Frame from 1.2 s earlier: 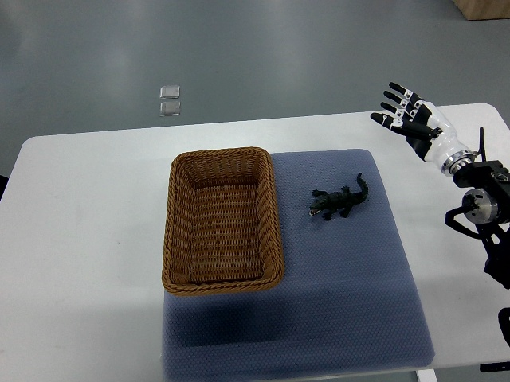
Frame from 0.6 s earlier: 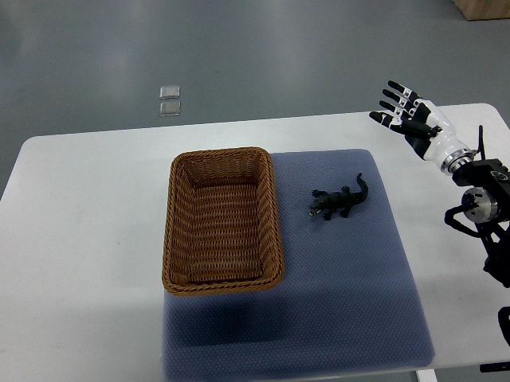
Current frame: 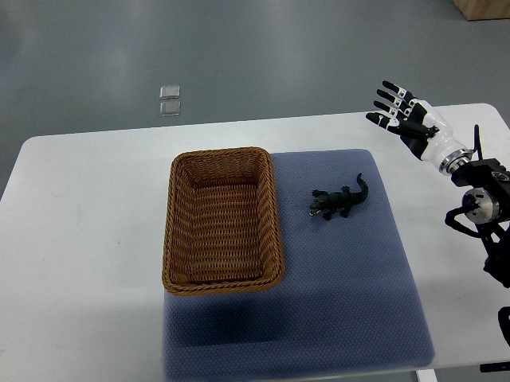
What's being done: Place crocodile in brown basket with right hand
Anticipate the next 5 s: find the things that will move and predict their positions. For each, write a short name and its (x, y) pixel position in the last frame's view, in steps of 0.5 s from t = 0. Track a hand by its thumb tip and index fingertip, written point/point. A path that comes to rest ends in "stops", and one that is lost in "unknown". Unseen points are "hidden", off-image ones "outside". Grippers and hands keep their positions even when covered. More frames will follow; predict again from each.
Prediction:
white and black robot hand: (367, 116)/(383, 83) (369, 113)/(386, 80) (367, 115)/(373, 74) (356, 150)/(334, 100) (353, 196)/(309, 156) (356, 208)/(307, 176) (356, 210)/(306, 184) (356, 212)/(305, 192) (356, 213)/(306, 196) (355, 211)/(311, 197) (351, 202)/(312, 189)

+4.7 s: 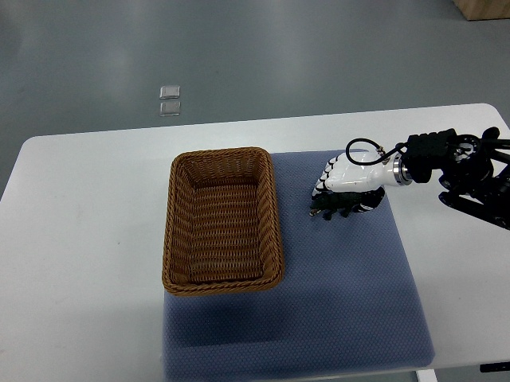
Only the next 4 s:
dark green toy crocodile: (339, 200) (334, 187) (315, 162) (281, 152) (255, 191) (229, 229) (224, 237) stops
white and black robot hand: (354, 210)/(313, 197) (350, 196)/(311, 184) (333, 171)/(298, 156) (302, 153)/(267, 131) (276, 170)/(235, 145) (250, 188)/(203, 159) (275, 139)/(256, 93) (316, 120)/(322, 79) (337, 121)/(352, 89)

